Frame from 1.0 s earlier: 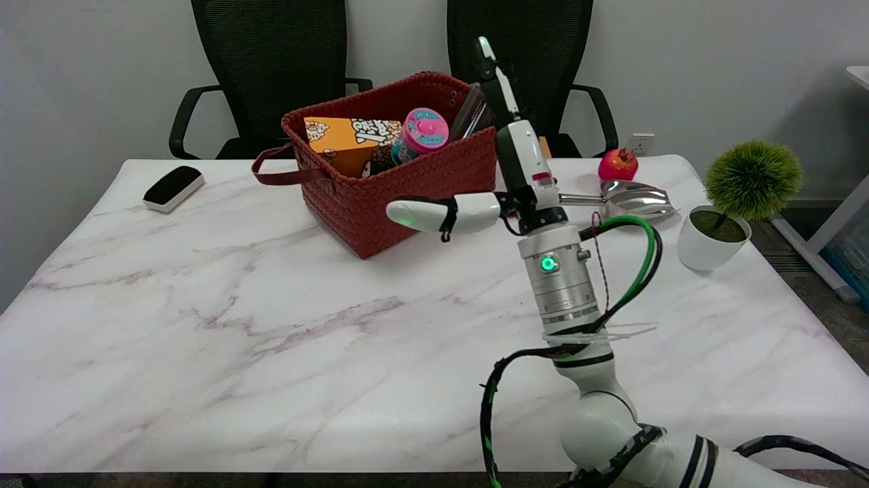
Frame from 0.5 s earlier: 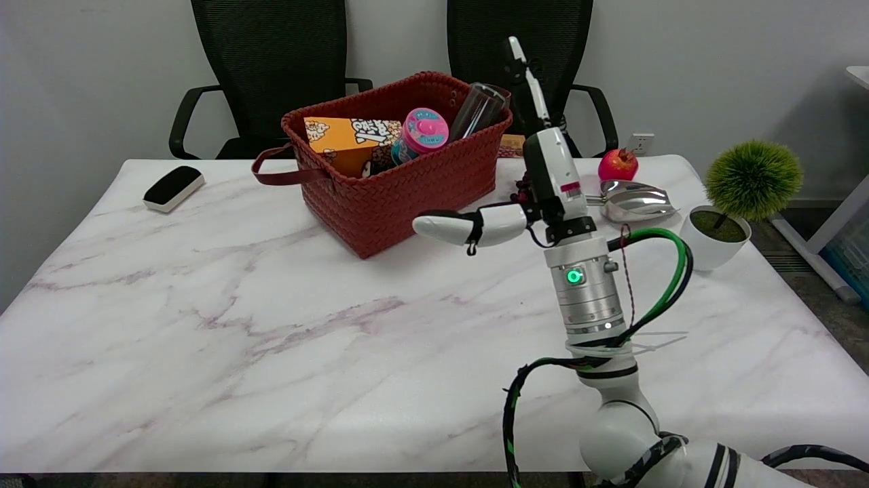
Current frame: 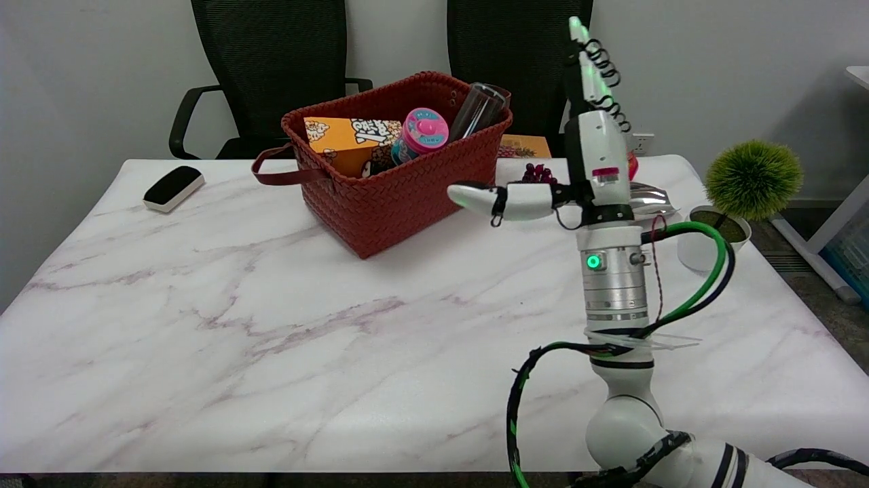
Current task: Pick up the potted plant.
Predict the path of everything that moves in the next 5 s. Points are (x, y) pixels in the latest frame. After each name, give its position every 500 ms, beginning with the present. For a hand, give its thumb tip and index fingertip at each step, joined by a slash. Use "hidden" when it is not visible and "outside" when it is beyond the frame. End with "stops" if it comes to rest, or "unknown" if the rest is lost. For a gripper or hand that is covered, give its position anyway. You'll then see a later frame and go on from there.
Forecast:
white five-fingered robot hand: (449, 191)/(574, 19) (513, 163)/(673, 3) (575, 165)/(771, 19) (625, 173)/(838, 57) (650, 191)/(851, 104) (664, 212)/(840, 147) (678, 234)/(830, 189) (679, 242)/(812, 208) (672, 241)/(789, 211) (668, 241)/(778, 209) (664, 239)/(770, 207)

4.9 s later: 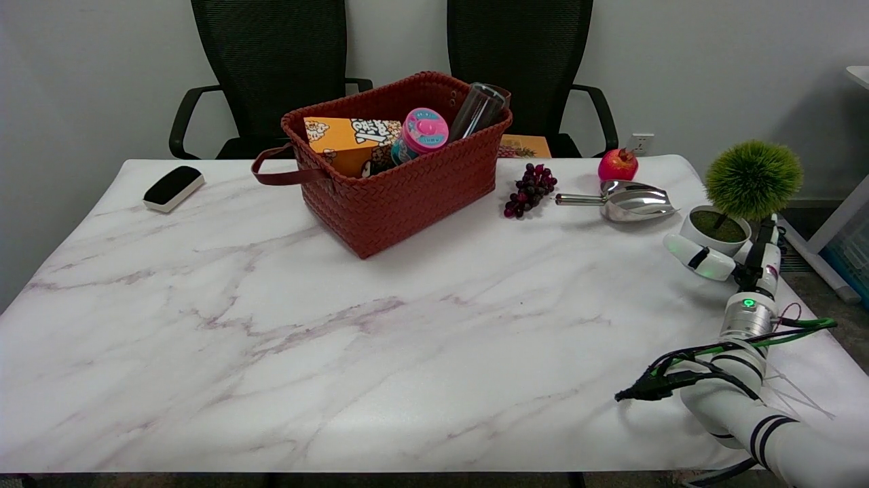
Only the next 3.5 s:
green plant in white pot: (737, 205) (737, 205) (735, 206) (734, 207) (732, 209) (717, 188) (679, 140) (653, 107)
white five-fingered robot hand: (665, 240)/(771, 207) (661, 237)/(763, 206) (663, 233)/(746, 209) (665, 229)/(729, 212) (667, 225)/(711, 216) (653, 209)/(699, 196) (615, 177)/(666, 154) (589, 155)/(644, 125)

